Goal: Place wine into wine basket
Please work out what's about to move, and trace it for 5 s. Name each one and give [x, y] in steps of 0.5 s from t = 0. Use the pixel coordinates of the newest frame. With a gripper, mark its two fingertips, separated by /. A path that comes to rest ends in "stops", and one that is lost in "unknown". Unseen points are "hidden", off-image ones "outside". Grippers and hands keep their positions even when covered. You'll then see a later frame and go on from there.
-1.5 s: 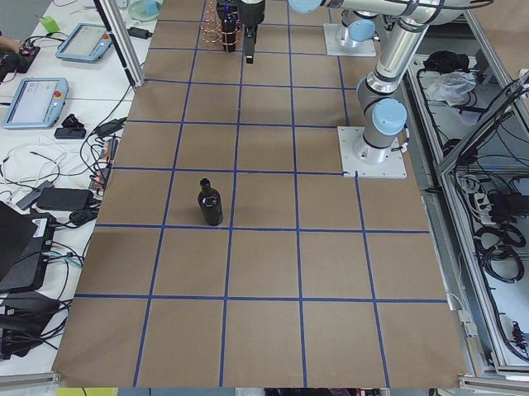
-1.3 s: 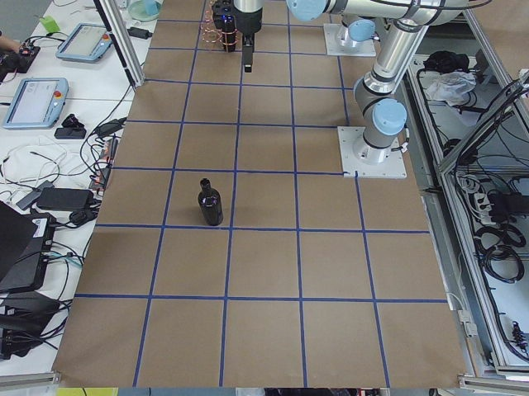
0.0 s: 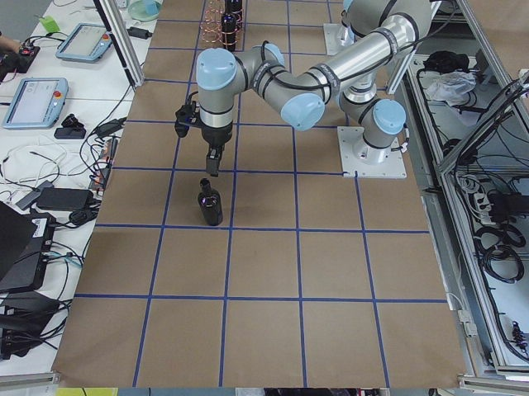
dark wine bottle: [210, 204] [210, 204] [210, 204] [210, 204] [210, 204] [210, 204] [209, 184] [208, 163] [207, 142] [226, 115] [244, 105]
robot's left gripper: [216, 174]/[221, 150] [209, 197]/[214, 174] [208, 199]/[211, 178] [209, 199]/[211, 181] [205, 200]/[208, 183] [204, 199]/[207, 185] [205, 193]/[206, 185] [201, 160]/[203, 152] [204, 122]/[205, 115] [225, 95]/[226, 88] [248, 81]/[249, 75]

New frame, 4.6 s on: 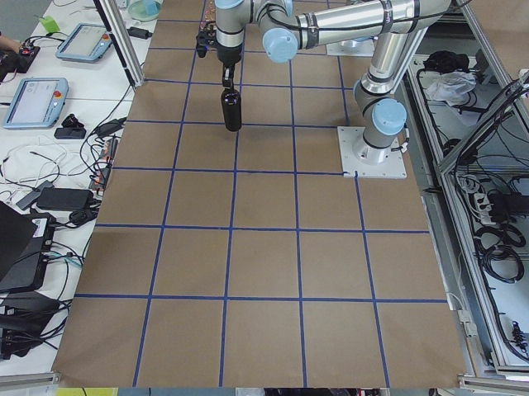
dark wine bottle: [231, 107] [248, 104] [265, 101] [275, 100] [275, 100] [275, 101] [277, 100] stops
robot's left gripper: [231, 89]/[232, 83] [253, 82]/[254, 76] [266, 86]/[267, 80] [271, 85]/[272, 79] [270, 86]/[271, 80] [271, 87]/[272, 81] [270, 88]/[271, 80] [264, 83]/[268, 66] [253, 75]/[255, 58] [246, 76]/[246, 58] [246, 79]/[246, 62]

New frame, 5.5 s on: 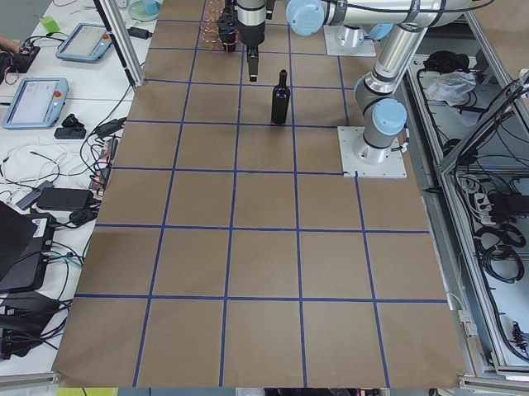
robot's left gripper: [253, 82]/[252, 64] [250, 84]/[248, 66] [246, 87]/[244, 68] [251, 100]/[248, 82] [257, 103]/[254, 85] [257, 102]/[253, 83] [257, 100]/[253, 82] [257, 100]/[254, 82] [257, 97]/[254, 78] [257, 94]/[253, 75] [256, 81]/[256, 62]
robot's right gripper: [268, 18]/[271, 5] [267, 46]/[271, 32] [273, 67]/[275, 53] [277, 78]/[278, 64] [278, 83]/[279, 69] [281, 85]/[281, 78] [281, 83]/[281, 78] [272, 62]/[272, 57] [256, 18]/[256, 14] outside outside

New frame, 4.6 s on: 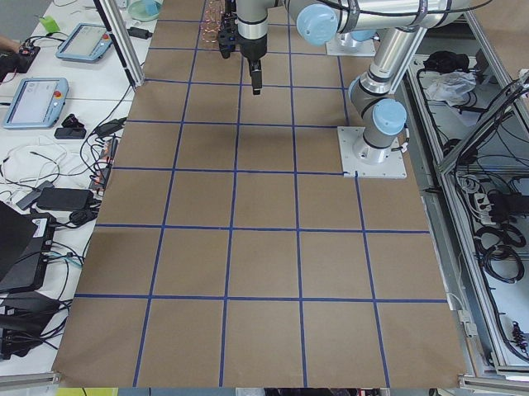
robot's left gripper: [257, 94]/[253, 74] [256, 75]/[257, 57] [257, 64]/[258, 45] [257, 64]/[257, 45] [254, 65]/[257, 46] [256, 70]/[258, 52] [248, 74]/[250, 56] [248, 72]/[249, 54] stops

